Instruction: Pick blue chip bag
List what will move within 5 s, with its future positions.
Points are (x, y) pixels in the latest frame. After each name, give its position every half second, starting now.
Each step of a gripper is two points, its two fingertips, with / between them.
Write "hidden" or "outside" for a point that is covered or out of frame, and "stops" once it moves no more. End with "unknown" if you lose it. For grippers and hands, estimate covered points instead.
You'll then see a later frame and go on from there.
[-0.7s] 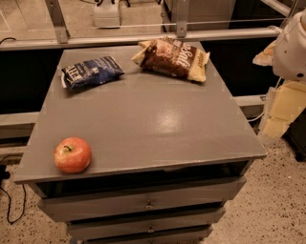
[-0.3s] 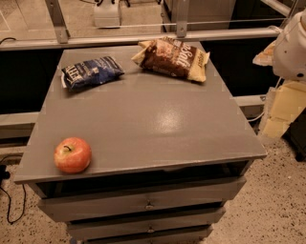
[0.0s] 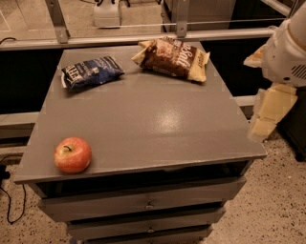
robot gripper with yellow fingers: (254, 139)/(244, 63) (217, 130)/(212, 67) (190, 120)/(186, 66) (171, 111)/(170, 63) (162, 104)/(163, 58) (152, 98)/(155, 53) (139, 85)/(142, 51) (123, 73)/(127, 50) (103, 76)/(111, 55) (85, 85)/(96, 62) (82, 88)/(91, 66)

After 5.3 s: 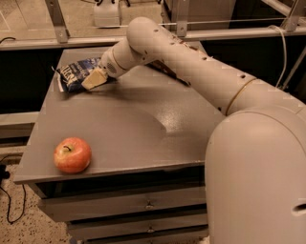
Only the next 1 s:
blue chip bag: (86, 75) (90, 71) (95, 65)
robot gripper with yellow fingers: (84, 87)/(91, 67) (93, 79)/(96, 68) (100, 70)/(101, 62)

